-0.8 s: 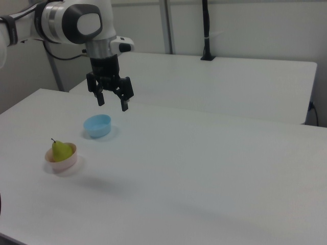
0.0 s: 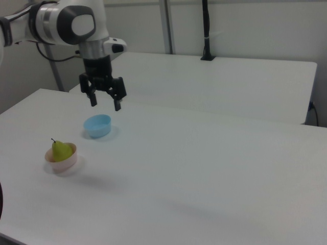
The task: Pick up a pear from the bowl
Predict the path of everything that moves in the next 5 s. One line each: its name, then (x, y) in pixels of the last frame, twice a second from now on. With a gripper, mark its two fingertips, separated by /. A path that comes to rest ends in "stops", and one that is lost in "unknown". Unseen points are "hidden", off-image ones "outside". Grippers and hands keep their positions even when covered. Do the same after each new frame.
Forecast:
green pear: (62, 152) (62, 152) (62, 152) (62, 152) (65, 145) (72, 128) (89, 128) (114, 140) (133, 150) stops
gripper: (118, 110)/(97, 106) (78, 115)/(56, 116) (67, 147)/(44, 149) (73, 150)/(52, 152) (70, 152)/(56, 153) (69, 133)/(54, 133) (114, 125)/(100, 124) (138, 145)/(125, 144) (143, 143)/(124, 143) (131, 108)/(109, 107) (123, 106)/(100, 104)

